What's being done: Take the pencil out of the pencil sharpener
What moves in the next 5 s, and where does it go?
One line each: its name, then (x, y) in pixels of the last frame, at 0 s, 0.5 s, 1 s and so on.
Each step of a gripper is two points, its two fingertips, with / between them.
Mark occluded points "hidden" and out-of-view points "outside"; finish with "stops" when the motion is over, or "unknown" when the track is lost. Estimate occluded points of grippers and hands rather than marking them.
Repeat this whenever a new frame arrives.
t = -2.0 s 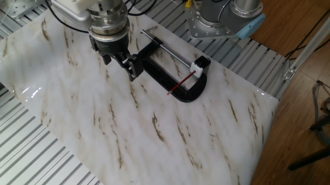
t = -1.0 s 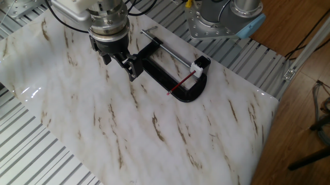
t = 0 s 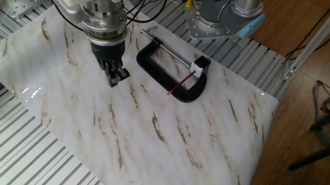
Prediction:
gripper: (114, 84)/(114, 84) (115, 85)/(115, 85) (125, 88)/(125, 87) (135, 84)/(135, 84) (149, 74)/(149, 74) (156, 70)/(156, 70) (159, 68)/(158, 68) (160, 67)/(159, 67) (160, 68)/(159, 68) (158, 72)/(157, 72) (151, 78)/(151, 77)

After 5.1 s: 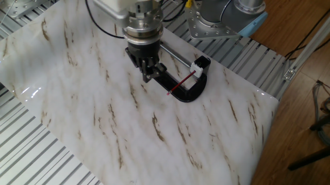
gripper: (149, 79)/(148, 79) (141, 80)/(140, 80) (136, 79)/(136, 79) (134, 78)/(134, 78) (134, 78)/(134, 77) (134, 77)/(134, 77) (138, 73)/(137, 73) (148, 81)/(145, 79) (152, 108)/(148, 106) (148, 116)/(144, 114) (144, 116)/(140, 113)

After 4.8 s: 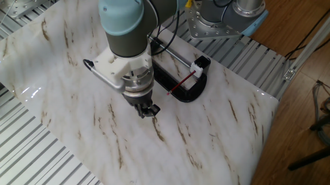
gripper: (146, 117)/(142, 114) (143, 116)/(139, 113) (145, 112)/(141, 109) (160, 101)/(154, 97) (169, 94)/(163, 90) (174, 93)/(169, 89) (177, 91)/(172, 88) (178, 89)/(173, 86) (178, 89)/(174, 86) (179, 90)/(174, 87) (178, 91)/(174, 89)

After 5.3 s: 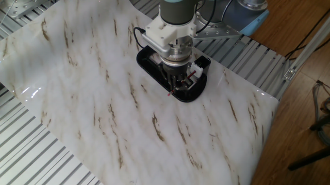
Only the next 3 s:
red pencil: (184, 82) (182, 83) (178, 83) (166, 86) (152, 89) (146, 92) (147, 102)
gripper: (176, 90)/(176, 90) (174, 91)/(174, 90) (169, 93)/(169, 92) (158, 96)/(158, 95) (142, 100)/(141, 100) (140, 103)/(135, 99) (140, 102)/(133, 98)

